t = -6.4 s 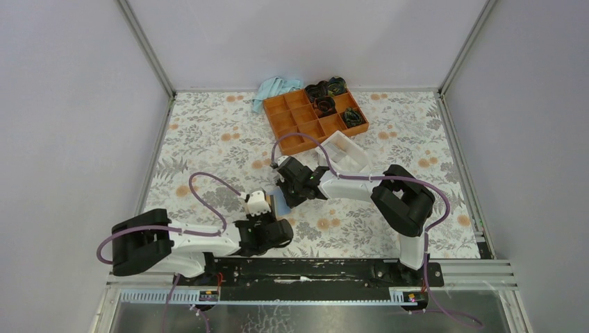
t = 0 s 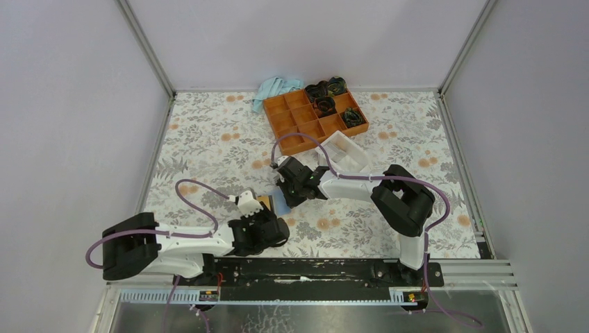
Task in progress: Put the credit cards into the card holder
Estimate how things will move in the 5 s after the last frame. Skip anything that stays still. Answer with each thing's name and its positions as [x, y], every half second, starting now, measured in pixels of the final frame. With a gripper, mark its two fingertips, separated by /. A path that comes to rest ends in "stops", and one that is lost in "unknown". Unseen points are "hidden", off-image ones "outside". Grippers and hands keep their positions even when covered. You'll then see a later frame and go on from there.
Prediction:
robot's left gripper: [270, 218]/[274, 216] [272, 220]/[277, 218] [272, 221]/[277, 219] [272, 219]/[277, 217] [275, 217]/[280, 215] [277, 212]/[281, 210] [261, 216]/[265, 214] [256, 219]/[259, 216] [258, 218]/[262, 216] stops

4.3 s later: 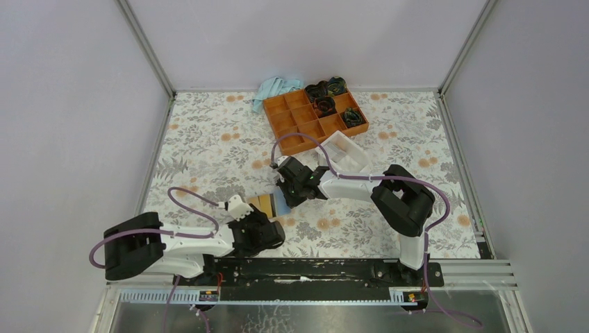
robot's left gripper: [260, 217]/[264, 215] [262, 216]/[265, 214] [260, 218]/[264, 215] [259, 218]/[263, 215] [259, 218]/[263, 215] [259, 218]/[263, 215] [259, 217]/[263, 215] [259, 217]/[264, 215] [256, 216]/[265, 210] [251, 205]/[262, 199] [260, 197]/[271, 193]

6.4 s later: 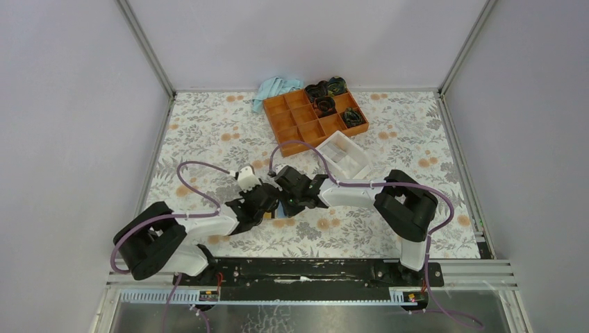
robot's left gripper: [265, 195]/[269, 194] [264, 196]/[268, 194] [262, 196]/[265, 194] [261, 196]/[264, 194] [260, 197]/[263, 194] [254, 200]/[259, 197] stops

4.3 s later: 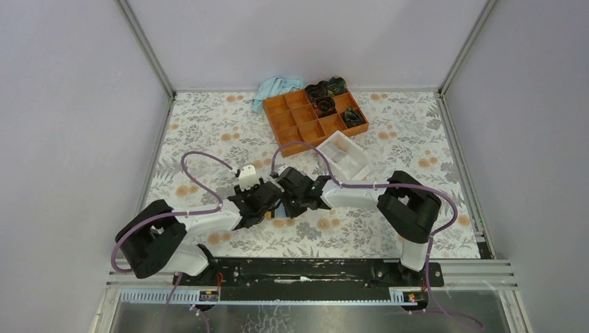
robot's left gripper: [250, 200]/[262, 196] [250, 200]/[260, 196] [248, 202]/[258, 197] [244, 203]/[256, 197] [253, 210]/[255, 209] [257, 214]/[257, 214] [259, 219]/[259, 219] [254, 221]/[255, 220] [256, 220]/[256, 220] [261, 221]/[262, 221] [264, 221]/[266, 221]

